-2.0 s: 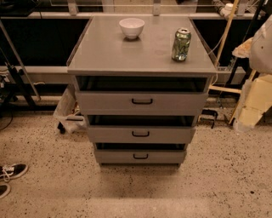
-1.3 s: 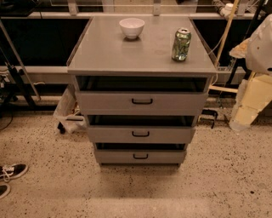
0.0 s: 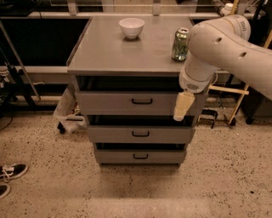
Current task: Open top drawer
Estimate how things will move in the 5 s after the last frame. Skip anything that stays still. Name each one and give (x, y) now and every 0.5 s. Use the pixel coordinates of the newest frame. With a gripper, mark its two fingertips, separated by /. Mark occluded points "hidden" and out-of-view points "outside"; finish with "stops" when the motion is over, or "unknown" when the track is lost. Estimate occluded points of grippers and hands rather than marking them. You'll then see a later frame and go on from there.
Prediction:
gray drawer with black handle: (142, 78) (142, 78) (142, 78) (142, 78) (142, 78) (142, 78) (142, 79) (142, 82) stops
robot gripper: (178, 119)/(181, 74) (176, 120)/(180, 76) (172, 125)/(176, 83) (161, 121)/(165, 86) (157, 119)/(161, 88) (158, 115)/(161, 92) (161, 108)/(162, 100) (161, 111)/(162, 104) (161, 112)/(162, 105) stops

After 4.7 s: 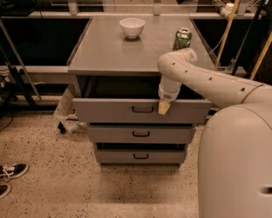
gray drawer with black handle: (142, 83) (142, 84) (142, 84) (142, 86) (142, 86) (142, 87) (142, 87) (142, 89) (142, 90) stops
robot gripper: (162, 113)/(162, 106) (162, 114)/(162, 106) (162, 115)/(162, 107) (162, 117)/(163, 109) (162, 118)/(163, 110) (162, 119)/(163, 111) (162, 120)/(163, 112) (162, 121)/(163, 113) (163, 123)/(164, 115) (163, 124)/(164, 116) (163, 126)/(164, 117)

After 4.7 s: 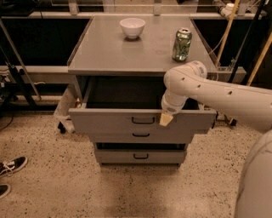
gray drawer with black handle: (142, 91) (142, 92) (142, 93) (142, 94) (142, 95) (142, 95) (142, 96) (142, 98) (142, 99) (142, 100) (142, 102)
robot gripper: (163, 125)/(164, 116) (163, 126)/(164, 117) (163, 127)/(164, 118) (163, 129)/(164, 120) (163, 131)/(164, 122) (163, 132)/(164, 123) (163, 133)/(164, 124) (163, 134)/(165, 126) (163, 136)/(165, 127) (164, 138)/(165, 129) (164, 141)/(165, 132)

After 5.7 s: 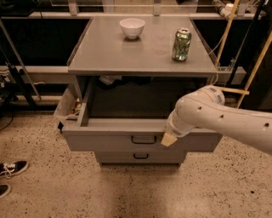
gray drawer with black handle: (142, 104) (142, 105) (142, 106) (142, 108) (142, 109) (142, 109) (142, 110) (142, 112) (142, 113) (142, 114) (142, 115)
robot gripper: (164, 144)/(165, 135) (163, 146)/(165, 136) (163, 146)/(165, 137) (163, 150)/(165, 140) (163, 152)/(165, 141) (163, 152)/(165, 142) (163, 153)/(166, 143) (163, 156)/(166, 146) (163, 158)/(166, 147) (163, 160)/(166, 149) (163, 161)/(166, 150)

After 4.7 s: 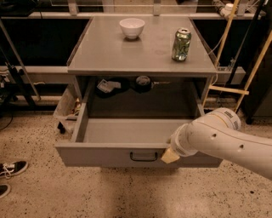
gray drawer with black handle: (142, 115) (142, 115) (142, 116) (142, 117) (142, 118) (142, 120) (142, 122) (142, 125) stops
robot gripper: (163, 160)/(166, 149) (163, 162)/(166, 151) (163, 163)/(166, 152) (164, 165)/(167, 153) (163, 167)/(167, 155) (163, 169)/(167, 157) (164, 172)/(167, 160) (164, 177)/(168, 164) (164, 179)/(168, 165) (164, 179)/(168, 166) (164, 177)/(172, 158)

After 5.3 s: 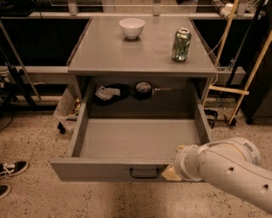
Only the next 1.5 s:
robot gripper: (164, 175)/(176, 149) (164, 175)/(185, 139) (164, 175)/(195, 129) (164, 175)/(201, 122)

